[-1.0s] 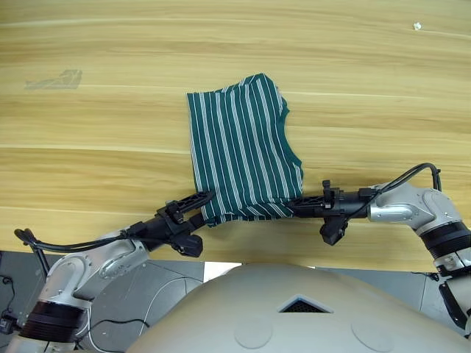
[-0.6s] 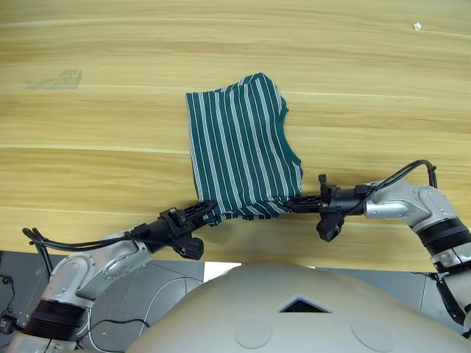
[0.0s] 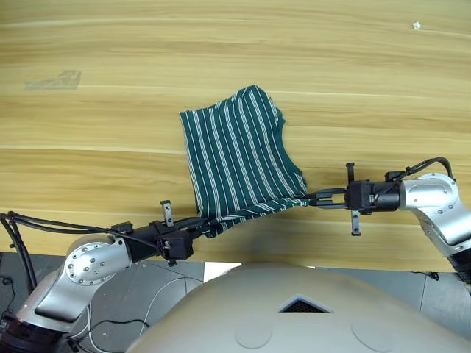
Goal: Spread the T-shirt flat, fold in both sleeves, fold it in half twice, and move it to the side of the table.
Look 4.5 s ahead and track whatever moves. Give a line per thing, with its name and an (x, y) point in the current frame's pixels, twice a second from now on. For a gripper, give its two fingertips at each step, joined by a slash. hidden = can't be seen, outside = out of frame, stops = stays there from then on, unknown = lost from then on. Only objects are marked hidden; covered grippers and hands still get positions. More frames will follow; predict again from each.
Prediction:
green striped T-shirt: (241, 161) (238, 161) (235, 161) (229, 154) (227, 147) (227, 144) (227, 144) (287, 139) (386, 130) (446, 124)
left gripper: (217, 219)/(217, 223) (203, 191)/(204, 196) (190, 164)/(191, 169) (182, 149)/(184, 154) (172, 135)/(180, 142) (154, 116)/(180, 133) (135, 98)/(169, 109) (132, 91)/(166, 94) (139, 92)/(174, 95) (144, 92)/(179, 95)
right gripper: (302, 196)/(302, 201) (285, 161)/(285, 167) (269, 125)/(269, 132) (262, 110)/(261, 116) (261, 98)/(258, 106) (257, 88)/(251, 100) (233, 106)/(229, 119) (284, 120)/(283, 132) (390, 121)/(392, 130) (454, 121)/(458, 129)

